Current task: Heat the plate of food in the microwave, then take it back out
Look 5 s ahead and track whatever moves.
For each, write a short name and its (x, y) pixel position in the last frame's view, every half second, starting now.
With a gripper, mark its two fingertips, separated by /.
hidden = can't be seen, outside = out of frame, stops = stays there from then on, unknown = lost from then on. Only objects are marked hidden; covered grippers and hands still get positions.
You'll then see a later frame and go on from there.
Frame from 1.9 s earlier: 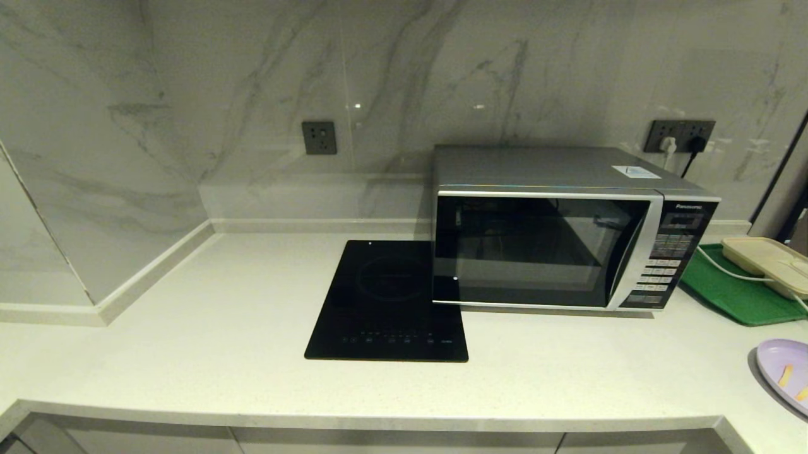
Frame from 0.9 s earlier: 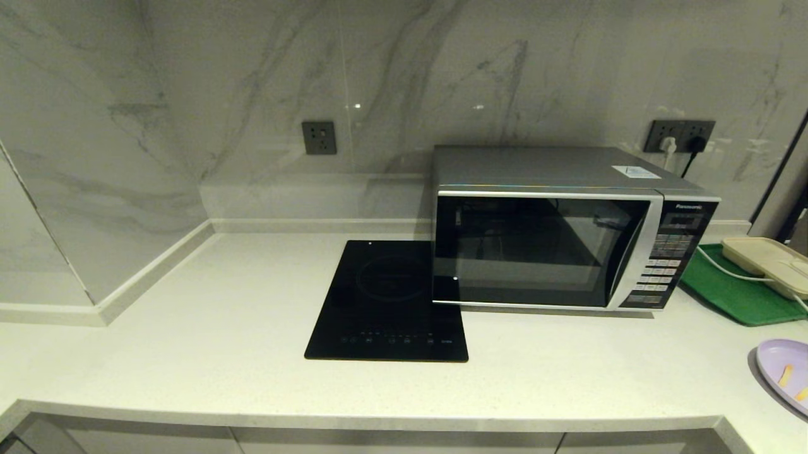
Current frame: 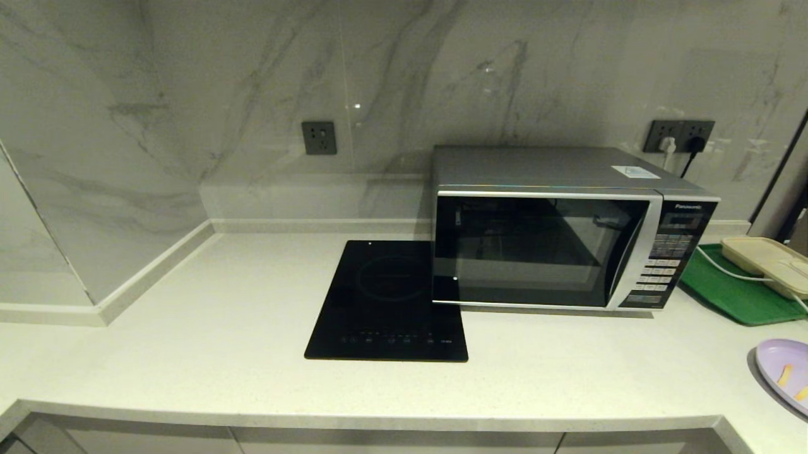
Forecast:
robot's right gripper: outside outside (697, 261)/(749, 256) (635, 274)/(700, 278) (611, 271)/(673, 285) (616, 277)/(676, 291) (618, 269)/(679, 280) (620, 261)/(679, 274) (632, 259)/(692, 275) (640, 259)/(699, 279) (647, 267)/(706, 292)

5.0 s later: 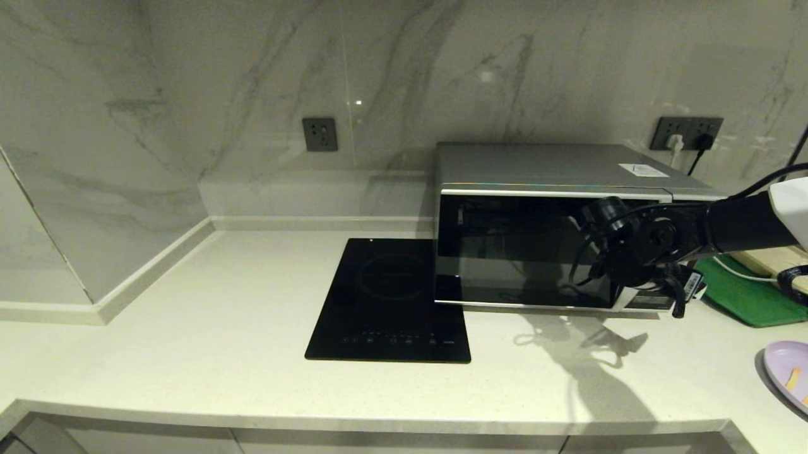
microwave door with silver handle: (543, 250) (546, 255) (548, 259) (548, 259) (548, 259) (548, 259) (548, 260) (555, 276) (549, 299) (532, 316) (503, 323)
robot's right gripper: (647, 267)/(706, 292) (646, 278)/(711, 305) (597, 283)/(659, 300) (683, 204)/(687, 205) (641, 172)/(643, 173) (623, 190)/(625, 190) (631, 197)/(633, 197) (644, 220)/(646, 221) (674, 242)/(676, 243) (665, 278)/(666, 278) (607, 325)/(609, 324)

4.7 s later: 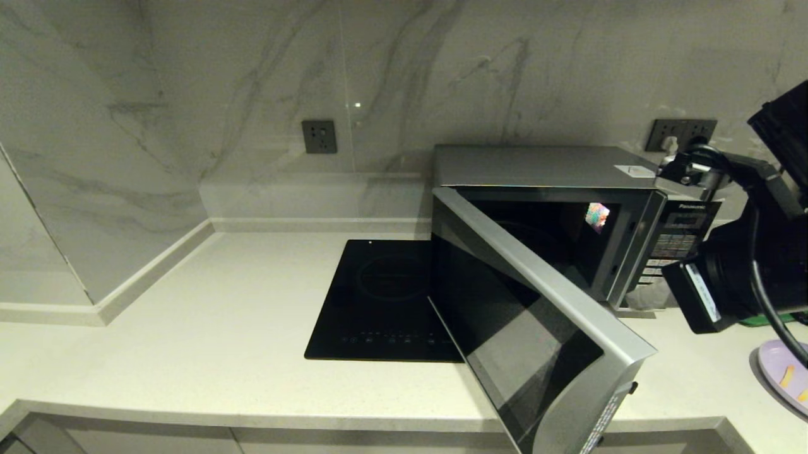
microwave door with silver handle: (520, 323) (487, 323) (455, 324) (429, 324) (418, 323) stops
robot's right gripper: (634, 298)/(636, 297) (588, 356)/(589, 354) (526, 367)/(527, 366) (502, 368)/(503, 366) (640, 305)/(643, 305) outside outside outside outside outside outside

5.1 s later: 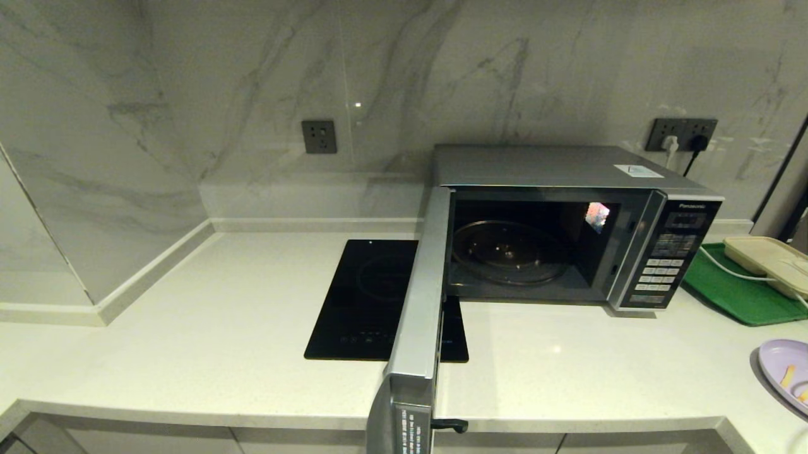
purple plate of fries: (807, 382) (807, 385) (807, 388) (807, 390) (807, 392) (806, 397) (787, 392) (741, 368) (670, 339) (604, 308) (567, 289)
robot's right gripper: outside outside outside outside outside outside outside outside (742, 372)/(744, 373) (662, 326)/(663, 327) (607, 315)/(608, 317)

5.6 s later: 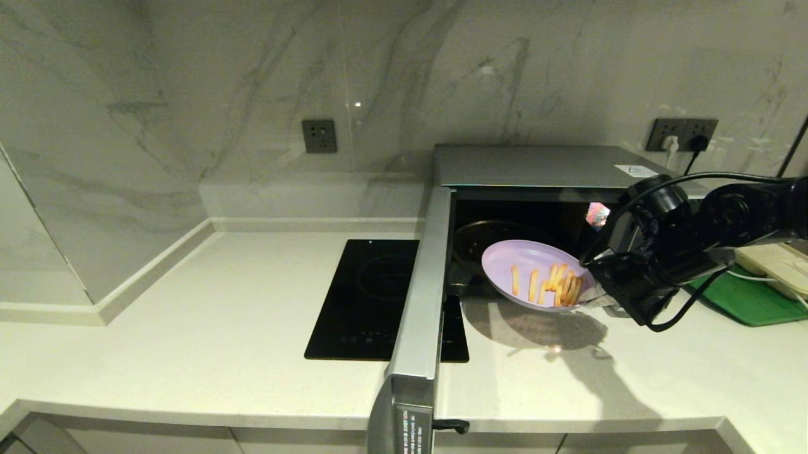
purple plate of fries: (539, 275) (522, 275) (514, 272) (516, 258) (518, 243) (513, 249) stops
robot's right gripper: (587, 300)/(588, 301) (565, 296)/(566, 297) (556, 292)/(557, 293) (553, 277)/(554, 278) (553, 265)/(554, 266) (550, 270)/(551, 271) (550, 270)/(551, 271) (543, 255)/(558, 277) (548, 246)/(573, 277) (602, 278)/(631, 310) (750, 293)/(752, 295)

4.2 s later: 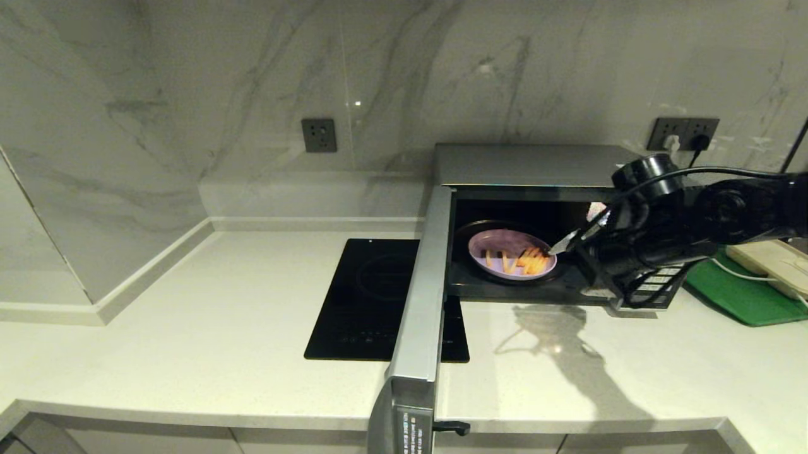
microwave door with silver handle: (418, 323) (418, 323) (418, 323) (418, 323) (418, 323) (418, 323) (418, 323) (418, 323) (421, 323) (447, 324) (486, 305)
robot's right gripper: (557, 251)/(588, 288) (652, 303)/(675, 326) outside outside (751, 264)/(753, 264) (549, 290)/(551, 289) (439, 277)/(441, 277) (418, 270)/(420, 270) (396, 285)/(398, 285) (423, 281)/(425, 281) (480, 278)/(482, 278)

